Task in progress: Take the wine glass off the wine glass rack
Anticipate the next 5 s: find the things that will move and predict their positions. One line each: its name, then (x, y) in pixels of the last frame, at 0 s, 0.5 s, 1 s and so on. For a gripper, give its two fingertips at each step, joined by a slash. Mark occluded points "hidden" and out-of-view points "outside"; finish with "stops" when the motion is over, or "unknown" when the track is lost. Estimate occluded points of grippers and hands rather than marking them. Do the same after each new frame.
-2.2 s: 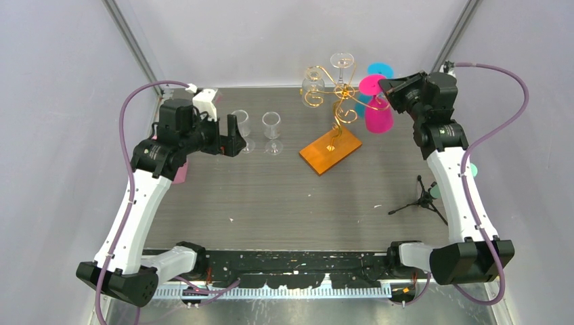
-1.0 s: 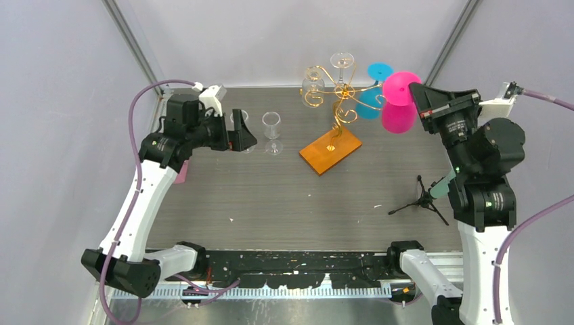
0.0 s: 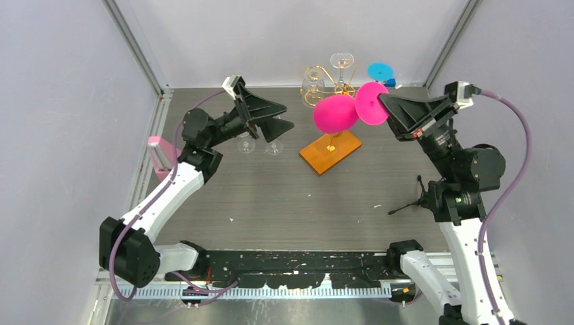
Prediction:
pink wine glass: (349, 109) (302, 118) (297, 114) (285, 121) (242, 140) (206, 166) (212, 146) (216, 140) stops
robot's left gripper: (293, 123)/(286, 106) (296, 119)/(288, 106) (277, 102)/(277, 101) (277, 113)/(276, 113) (244, 141)/(245, 141) (220, 162)/(221, 162) (221, 136)/(222, 136) (223, 133)/(225, 133) (210, 120)/(223, 119) (201, 121)/(229, 121) (216, 133)/(241, 136)
robot's right gripper: (378, 93)/(378, 93) (332, 97)/(332, 97) (338, 95)/(338, 95) (346, 91)/(338, 102) (367, 105)/(367, 118) (371, 116)/(373, 128) (397, 123)/(401, 133) (392, 121)/(399, 132) (389, 119)/(397, 130) (370, 93)/(387, 106) (383, 65)/(405, 81)

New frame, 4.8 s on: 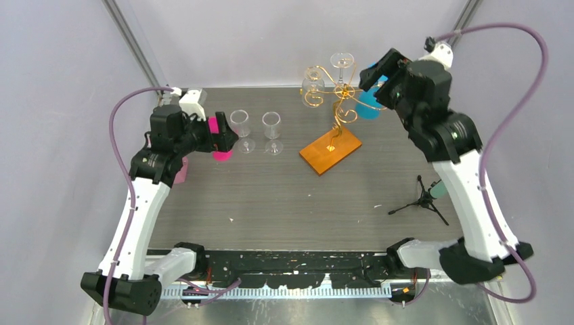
blue wine glass: (372, 94) (372, 94) (379, 96) (386, 96) (383, 95) (370, 91) (371, 73) (388, 63) (397, 64) (359, 76) (303, 113)
robot's left gripper: (210, 133)/(237, 135) (219, 135)/(243, 138) (220, 135)/(244, 138) (216, 135)/(241, 137) (216, 135)/(241, 137) (215, 135)/(241, 137) (215, 135)/(241, 137) (216, 135)/(241, 137) (224, 137)/(247, 139) (259, 125)/(267, 120) (277, 116)/(269, 102)
robot's right gripper: (365, 73)/(389, 87) (386, 67)/(406, 83) (385, 71)/(390, 77) (391, 67)/(391, 67) (390, 70)/(390, 70) (377, 67)/(377, 67) (376, 52)/(376, 52) (394, 41)/(394, 41) (422, 48)/(422, 48) (383, 61)/(383, 61) (318, 101)/(318, 101)

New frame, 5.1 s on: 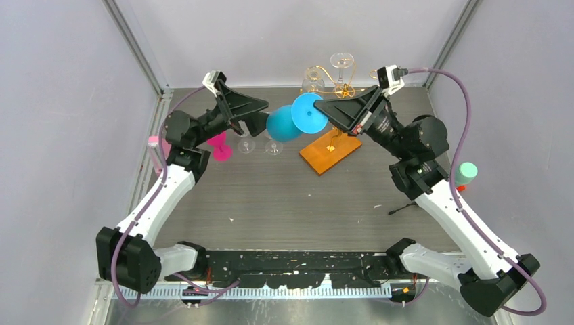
blue wine glass: (297, 118) (291, 114) (287, 111) (279, 112) (243, 132) (207, 167) (207, 171) (208, 176) stops
robot's left gripper: (277, 116)/(267, 102) (272, 113)/(262, 102) (267, 113)/(263, 109) (259, 109)/(258, 109) (236, 124)/(237, 124) (218, 167)/(218, 167) (218, 167)/(219, 167) (210, 168)/(219, 168) (195, 150)/(217, 149) (207, 147)/(234, 150) (210, 146)/(237, 149)
robot's right gripper: (316, 101)/(316, 101) (318, 95)/(318, 95) (321, 92)/(321, 92) (323, 92)/(323, 99) (327, 109)/(336, 118) (337, 108)/(348, 116) (343, 111)/(354, 119) (346, 111)/(357, 119) (341, 103)/(352, 112) (319, 80)/(331, 87) (313, 75)/(324, 84)

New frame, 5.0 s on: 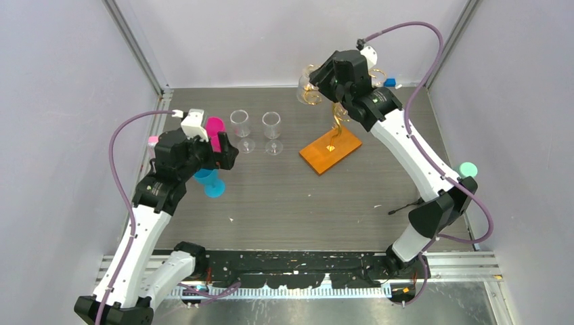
clear patterned wine glass: (309, 85) (312, 86) (311, 86) (315, 86) (316, 85) (315, 84) (316, 82) (320, 80) (318, 77) (314, 73) (317, 72)
robot's right gripper: (313, 75)/(324, 84) (323, 72)/(329, 78) (318, 72)/(322, 77) (320, 71)/(320, 71) (317, 71)/(317, 71) (316, 67)/(316, 67) (320, 66)/(320, 66) (324, 65)/(324, 65) (322, 62)/(322, 63) (318, 59)/(318, 59) (322, 56)/(322, 56)

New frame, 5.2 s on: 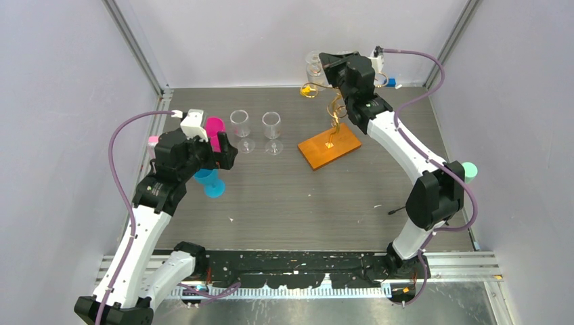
clear patterned wine glass: (317, 72) (325, 77) (327, 82) (324, 85) (323, 86) (322, 82) (324, 82) (325, 85) (324, 86) (320, 87) (314, 85)
clear slender wine glass: (344, 75) (344, 75) (344, 75) (339, 75) (339, 75) (342, 76) (341, 75) (338, 75) (337, 74) (335, 73) (332, 72)
robot's left gripper: (209, 146)/(236, 149) (209, 146)/(236, 149) (209, 146)/(236, 149) (209, 146)/(236, 149) (209, 146)/(236, 150) (209, 146)/(236, 149) (209, 146)/(236, 149) (215, 146)/(241, 148) (250, 133)/(265, 126) (265, 123)/(275, 114) (266, 122)/(275, 113)
robot's right gripper: (323, 56)/(323, 57) (329, 61)/(329, 61) (329, 66)/(330, 66) (326, 70)/(327, 70) (330, 70)/(330, 71) (332, 65)/(332, 65) (334, 67)/(334, 67) (333, 70)/(333, 70) (333, 69)/(333, 70) (329, 71)/(329, 72) (323, 69)/(323, 69)

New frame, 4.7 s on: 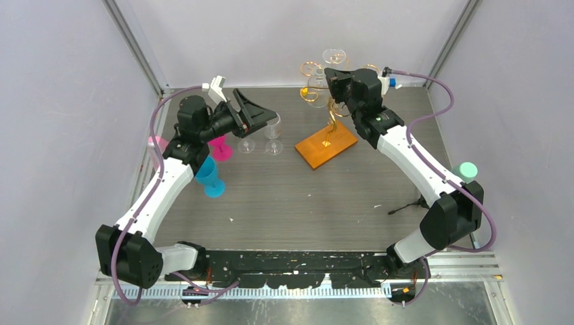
clear patterned wine glass: (319, 87) (312, 84) (305, 83) (297, 83) (287, 79) (276, 80) (270, 90) (263, 91) (256, 93) (247, 111) (238, 134)
robot's left gripper: (266, 123)/(275, 113) (265, 122)/(275, 113) (259, 124)/(271, 114) (256, 123)/(268, 113) (249, 120)/(261, 109) (257, 109)/(259, 95) (264, 103)/(254, 87) (258, 98)/(243, 85) (250, 95)/(247, 92) (250, 99)/(249, 98) (250, 114)/(251, 113)
robot's right gripper: (328, 71)/(328, 72) (320, 68)/(320, 68) (313, 70)/(313, 70) (308, 70)/(308, 70) (297, 56)/(297, 56) (287, 65)/(287, 65) (287, 72)/(287, 72) (284, 72)/(283, 73) (281, 76)/(281, 76) (284, 76)/(276, 86) (297, 90)/(293, 108)

